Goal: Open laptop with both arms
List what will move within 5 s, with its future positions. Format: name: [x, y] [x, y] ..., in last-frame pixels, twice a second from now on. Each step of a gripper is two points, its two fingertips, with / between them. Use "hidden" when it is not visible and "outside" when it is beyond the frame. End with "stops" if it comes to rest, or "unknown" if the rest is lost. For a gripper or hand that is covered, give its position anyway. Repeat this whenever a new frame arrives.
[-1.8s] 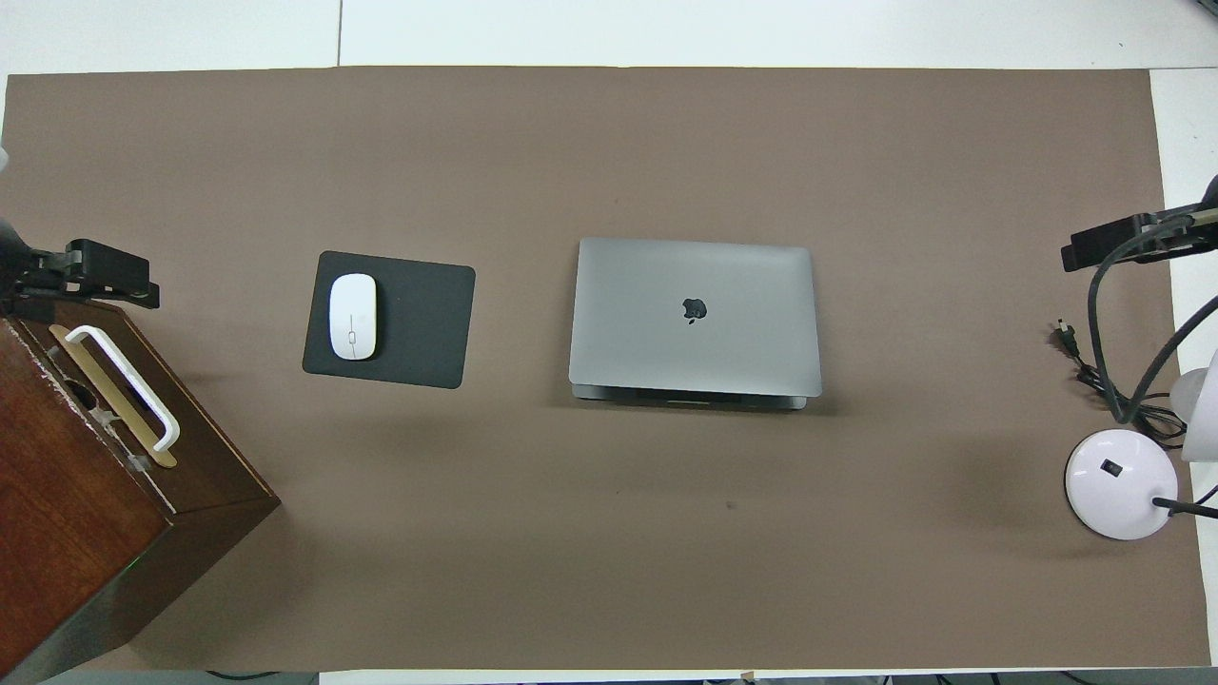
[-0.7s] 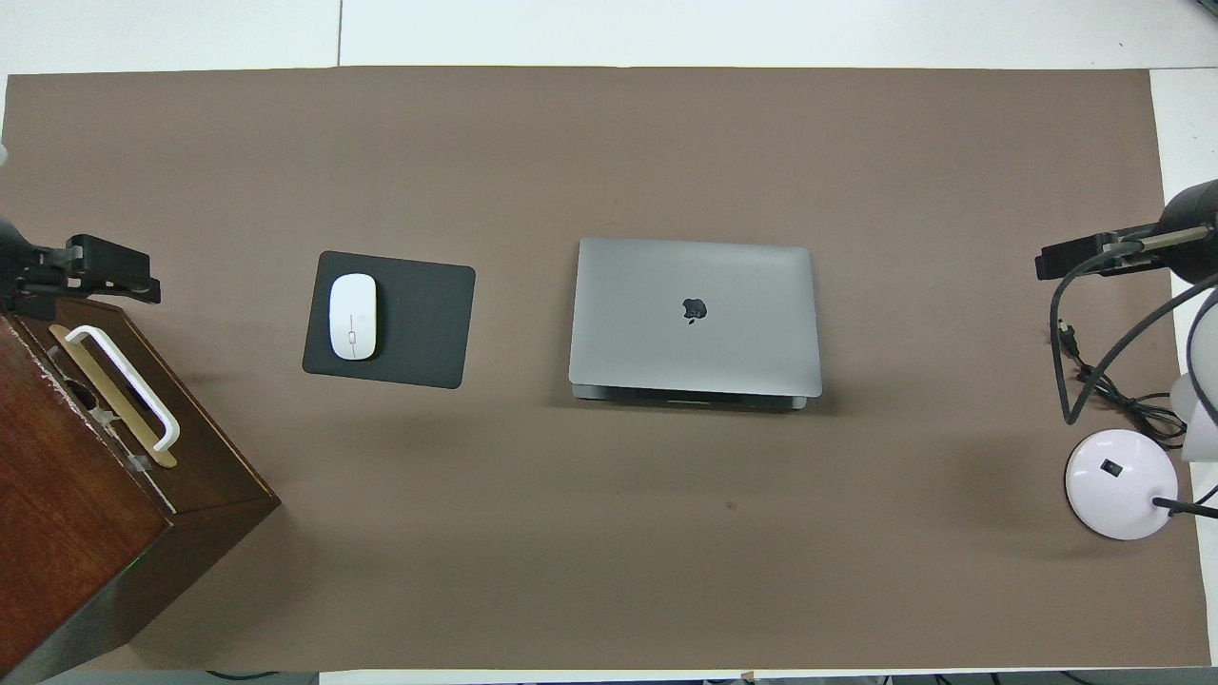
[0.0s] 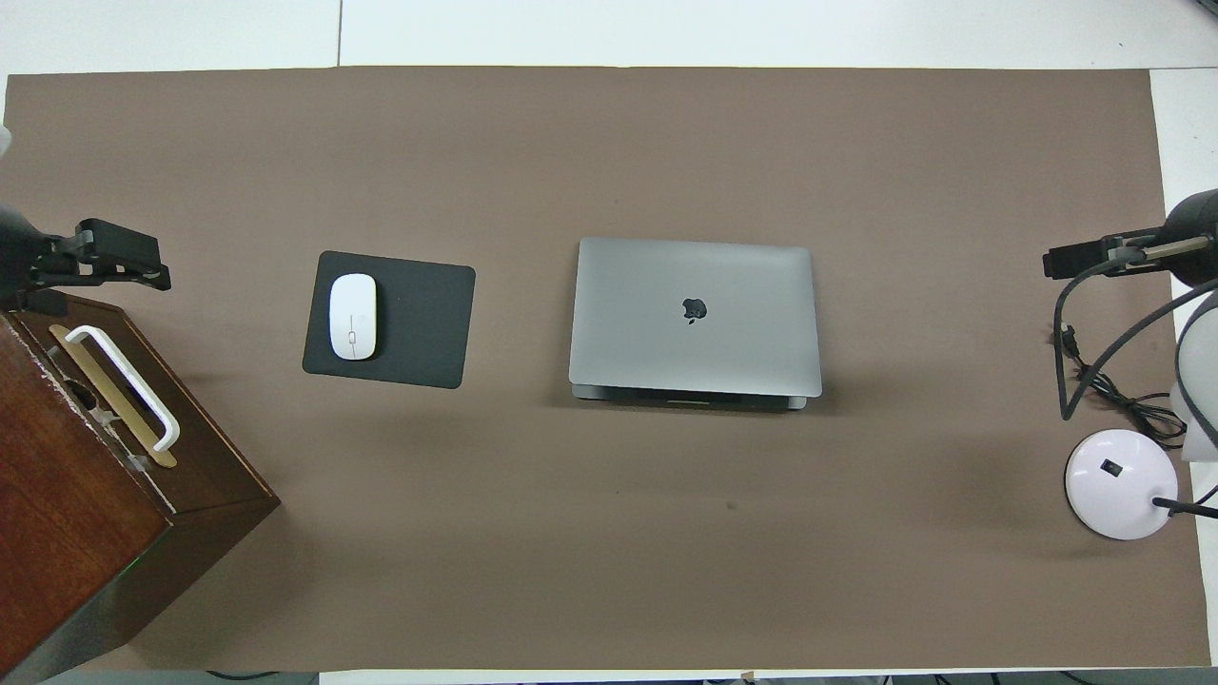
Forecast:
robot's left gripper: [157, 277]/[59, 303] [134, 289]/[108, 296] [162, 287]/[161, 288] [287, 313]/[286, 313] [382, 360]/[382, 360] [462, 386]/[461, 386] [511, 410]/[511, 410] [555, 410]/[555, 409] [564, 411]/[564, 411] [571, 407]/[570, 407] [576, 395]/[575, 394]
robot's right gripper: [1144, 250]/[1052, 263] [1098, 248]/[1015, 254] [1003, 271]/[935, 262] [920, 310]/[860, 289] [849, 332]/[798, 300] [788, 349]/[738, 313] [776, 354]/[730, 318] [750, 364]/[709, 324] [740, 374]/[705, 330] [720, 389]/[684, 346] [716, 393]/[681, 349]

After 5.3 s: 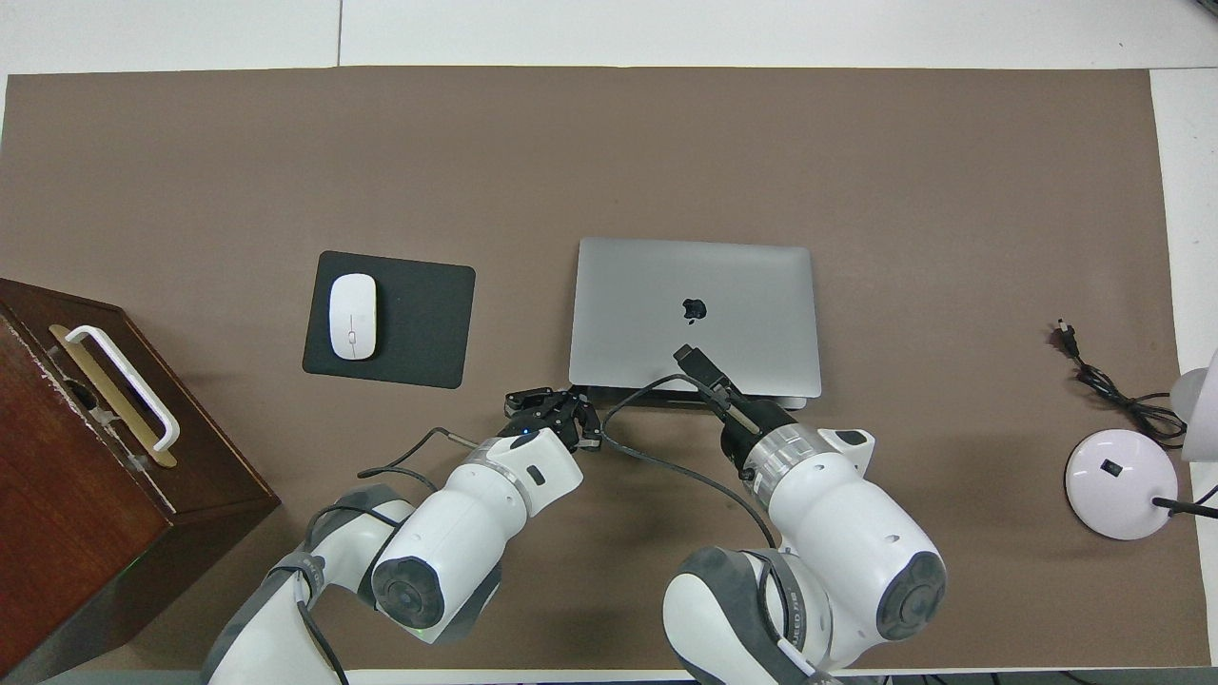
robot's left gripper: [584, 382]/[583, 382] [588, 374]/[587, 374] [580, 366]/[579, 366] [579, 357]/[578, 357] stops
robot's right gripper: [717, 394]/[682, 351] [716, 396]/[681, 353] [697, 403]/[663, 360] [698, 403]/[663, 360] [707, 398]/[672, 355] [714, 385]/[677, 342] [710, 380]/[673, 338] [704, 377]/[665, 334] [707, 363]/[665, 322] [705, 350]/[660, 310] [722, 327]/[669, 290]

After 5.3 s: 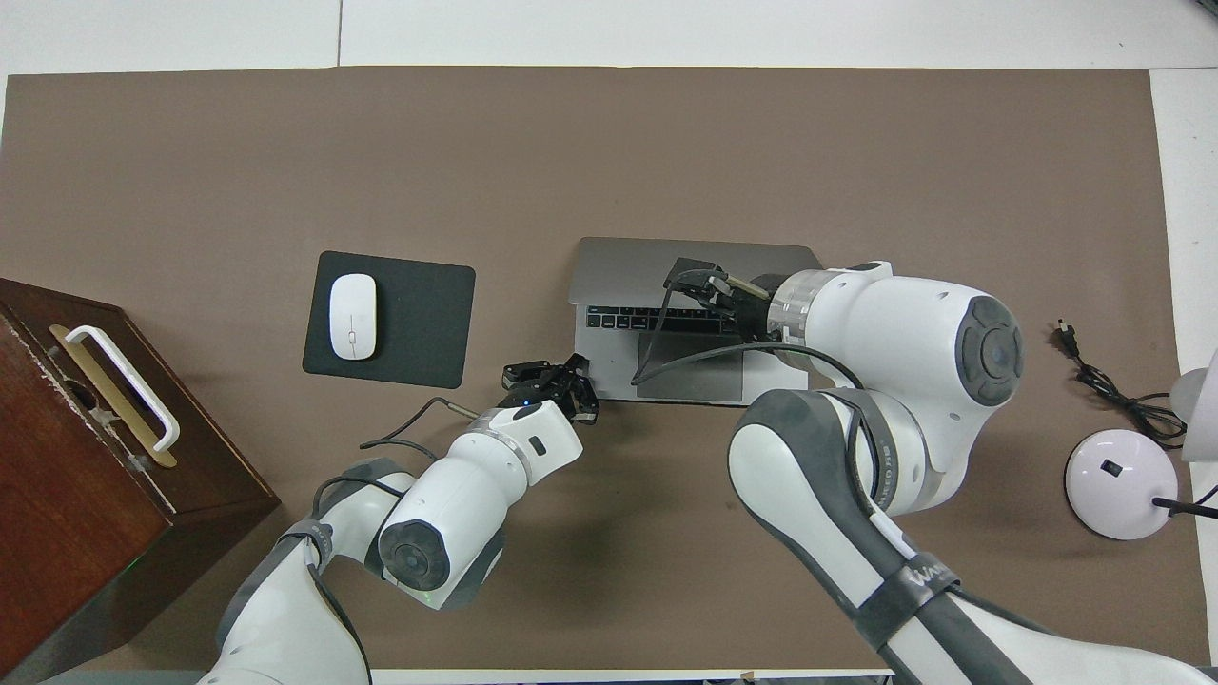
silver laptop: [697, 322] [697, 322] [695, 322] [695, 322] [695, 321] [695, 316] [696, 310] [698, 303] [698, 297] stops
robot's right gripper: [726, 316]/[671, 279] [749, 300]/[689, 268] [755, 288]/[692, 256] [771, 269]/[705, 238] [797, 251]/[728, 224] [807, 239]/[735, 213] [815, 228]/[743, 202] [835, 214]/[761, 192] [850, 202]/[775, 182] [858, 194]/[783, 175] [865, 198]/[789, 179]

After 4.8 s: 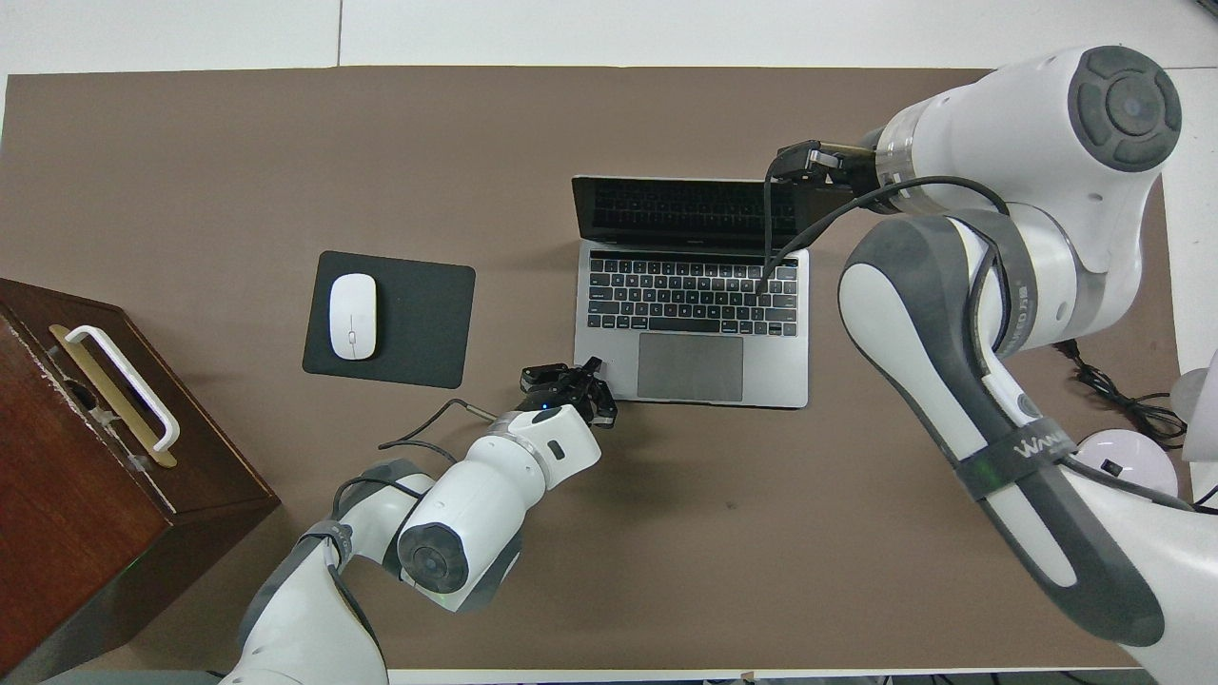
robot's left gripper: [597, 359]/[597, 359] [597, 359]/[596, 359] [597, 358]/[596, 358] [596, 341]/[596, 341] [562, 324]/[562, 324] [498, 293]/[449, 292] [305, 270]/[205, 281] [85, 287]/outside [62, 309]/outside [125, 311]/[20, 317] [136, 313]/[33, 319]
robot's right gripper: [861, 194]/[786, 175] [896, 195]/[814, 176] [1057, 191]/[962, 201] [1097, 203]/[1004, 216] [1098, 237]/[1004, 244] [1105, 231]/[1009, 239] stops

